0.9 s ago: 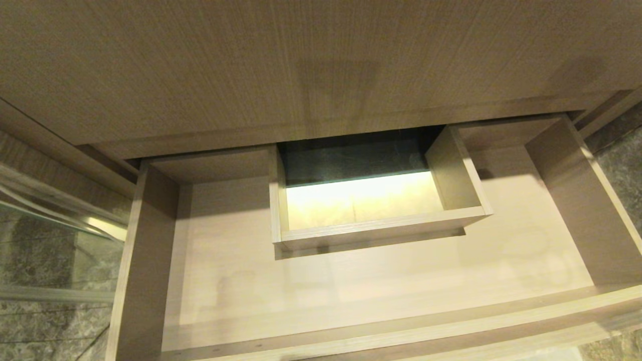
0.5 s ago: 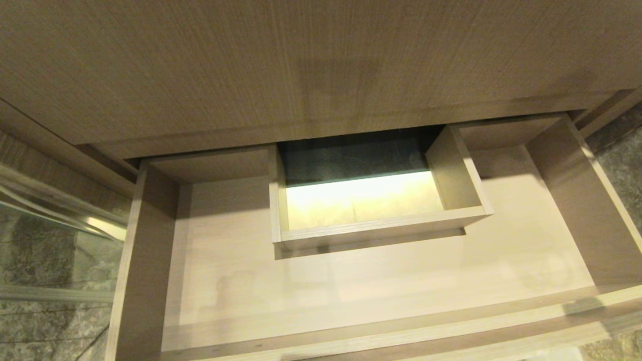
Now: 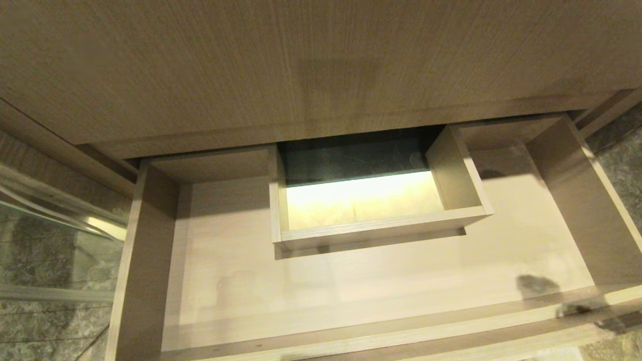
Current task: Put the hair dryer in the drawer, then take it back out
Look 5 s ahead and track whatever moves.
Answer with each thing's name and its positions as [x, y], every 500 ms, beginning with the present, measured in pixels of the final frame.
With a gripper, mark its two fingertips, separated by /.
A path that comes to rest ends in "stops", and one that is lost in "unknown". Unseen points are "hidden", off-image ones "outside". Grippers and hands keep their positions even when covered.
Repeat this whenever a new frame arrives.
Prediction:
light wooden drawer: [363, 259] [363, 259] [360, 237] [357, 214] [352, 174] [349, 148] [348, 144] stops
robot's right gripper: outside outside outside [641, 296]/outside [603, 173]/[605, 172] [609, 153]/[610, 152] [627, 188]/[629, 188] outside outside outside outside

